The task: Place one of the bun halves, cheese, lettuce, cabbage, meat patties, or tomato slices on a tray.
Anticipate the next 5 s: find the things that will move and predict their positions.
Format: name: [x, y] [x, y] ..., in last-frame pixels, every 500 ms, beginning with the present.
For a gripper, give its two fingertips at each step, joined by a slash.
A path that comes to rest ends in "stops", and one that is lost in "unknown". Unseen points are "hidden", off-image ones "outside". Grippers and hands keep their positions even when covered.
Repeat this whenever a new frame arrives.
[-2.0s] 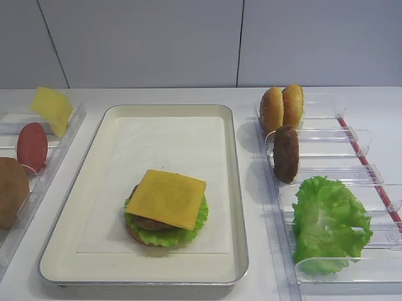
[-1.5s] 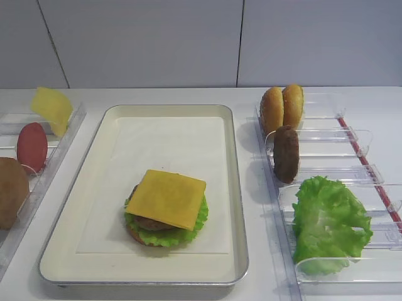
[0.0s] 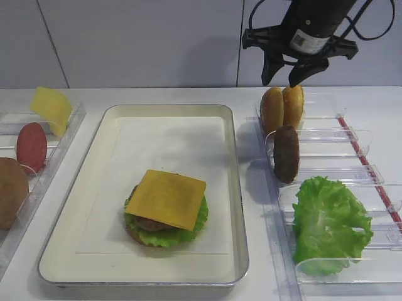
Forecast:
sesame bun top: [271, 111] [271, 111] [271, 111] [259, 91] [239, 57] [207, 74] [159, 104] [170, 134] [173, 170] [151, 178] [153, 180]
black robot gripper: [264, 85]/[292, 86] [264, 92]/[288, 93] [264, 100]/[284, 100] [252, 79]/[270, 79] [232, 38]/[251, 40] [201, 49]/[224, 53] [163, 73]/[185, 87] [176, 110]/[195, 124] [179, 146]/[197, 161] [156, 154]/[176, 169] [158, 157]/[178, 171]

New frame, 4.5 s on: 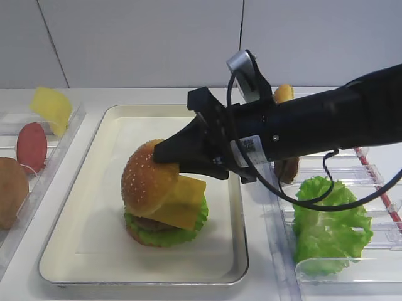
sesame bun top: [150, 177] [153, 181] [156, 183] [157, 184] [160, 189] [162, 191] [163, 194] stops
black robot gripper: [155, 154]/[175, 169] [159, 157]/[178, 171] [162, 160]/[180, 173] [164, 163]/[183, 176] [172, 168]/[191, 182] [172, 169]/[195, 186] [176, 167]/[202, 182] [187, 158]/[217, 170] [258, 159]/[297, 160] [317, 151]/[362, 150] outside

